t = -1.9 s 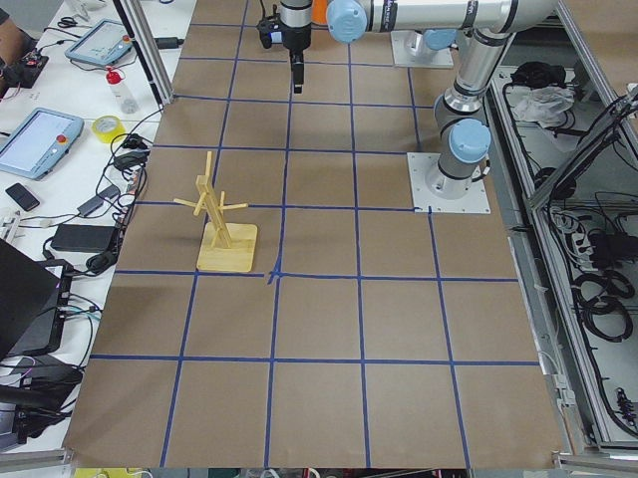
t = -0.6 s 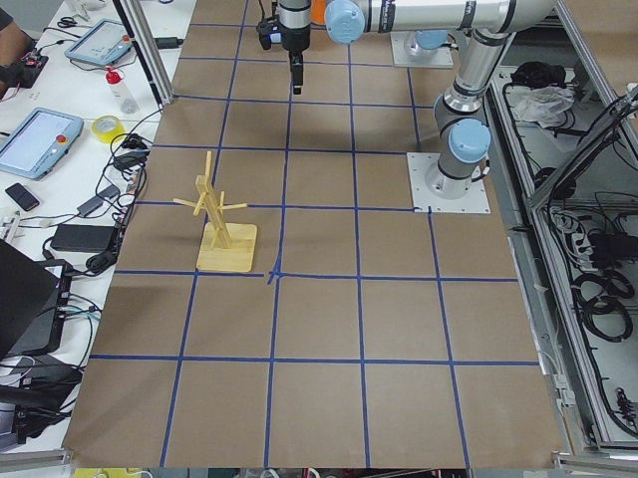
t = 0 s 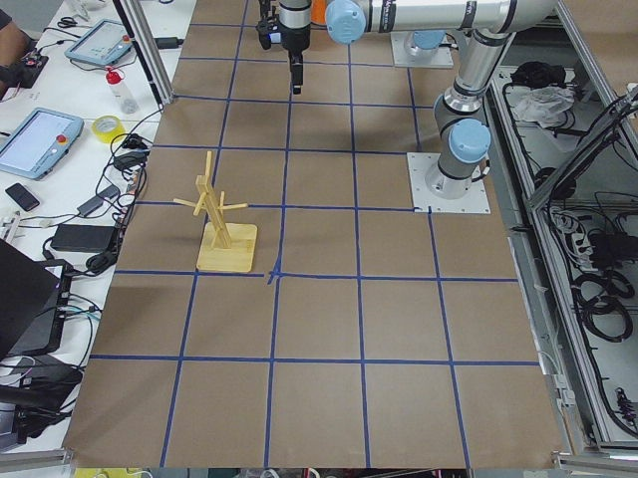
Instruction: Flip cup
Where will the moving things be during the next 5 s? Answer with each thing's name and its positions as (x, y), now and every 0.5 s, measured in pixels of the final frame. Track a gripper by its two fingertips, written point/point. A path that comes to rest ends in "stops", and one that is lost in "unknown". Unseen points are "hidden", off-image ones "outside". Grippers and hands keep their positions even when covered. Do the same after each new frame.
light blue cup: (276, 37) (276, 37) (276, 37) hidden hidden hidden hidden (277, 79) (279, 89) (281, 98) (282, 108)
robot's left gripper: (297, 94)/(294, 75) (297, 94)/(294, 75) (296, 95)/(294, 76) (297, 94)/(294, 75) (296, 95)/(294, 76) (294, 96)/(291, 77) (293, 99)/(290, 80) (292, 103)/(288, 84) (291, 113)/(286, 93) stops
robot's right gripper: (266, 25)/(269, 12) (268, 36)/(270, 23) (270, 44)/(271, 31) (271, 44)/(269, 31) (271, 43)/(269, 32) (271, 36)/(267, 26) (275, 60)/(265, 51) (290, 89)/(272, 83) (295, 102)/(275, 99) (295, 109)/(275, 107) (294, 112)/(275, 110)

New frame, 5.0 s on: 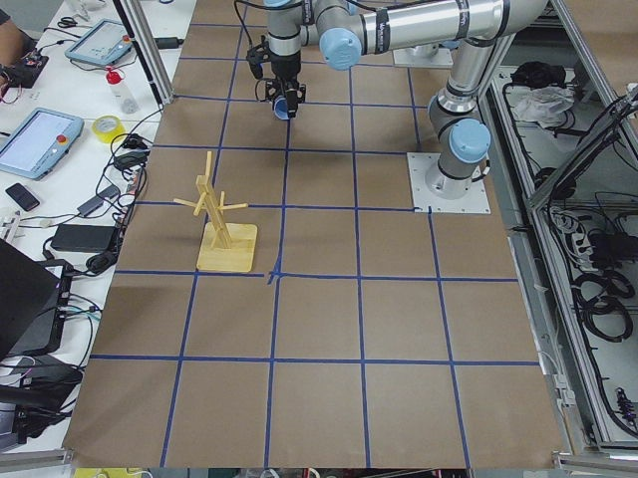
light blue cup: (282, 108) (282, 109) (283, 110) (283, 112) (283, 112) (283, 112) hidden hidden hidden hidden (232, 126)
robot's left gripper: (291, 118)/(285, 98) (291, 118)/(285, 98) (288, 119)/(282, 98) (279, 114)/(274, 91) (279, 105)/(274, 80) (280, 109)/(276, 85) (282, 115)/(278, 92) (282, 109)/(279, 95) (272, 100)/(271, 97) (252, 101)/(252, 99) (234, 121)/(235, 120)
robot's right gripper: (294, 112)/(275, 110) (292, 103)/(269, 100) (287, 63)/(265, 57) (296, 23)/(275, 14) (297, 6)/outside outside outside outside outside outside outside

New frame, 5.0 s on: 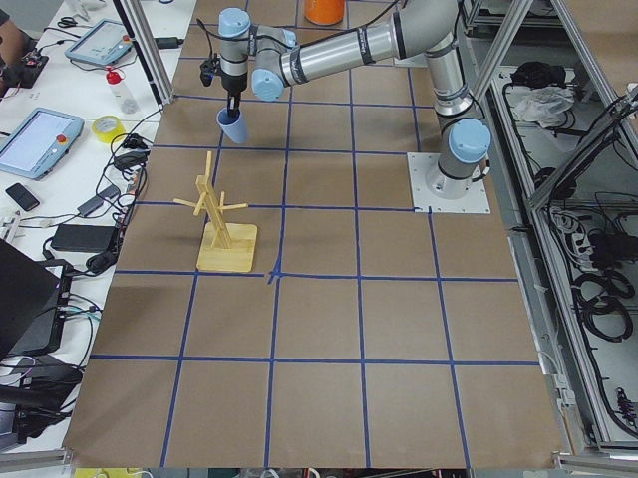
light blue cup: (232, 125) (230, 153) (233, 160) (237, 164) stops
robot's left gripper: (234, 120)/(235, 119) (231, 149)/(231, 148) (235, 153)/(235, 151) (238, 152)/(240, 139) (259, 123)/(259, 105) (290, 95)/(288, 76) (297, 81)/(296, 62) (298, 79)/(298, 60) (301, 74)/(301, 55) (303, 76)/(303, 56) (304, 78)/(304, 59)

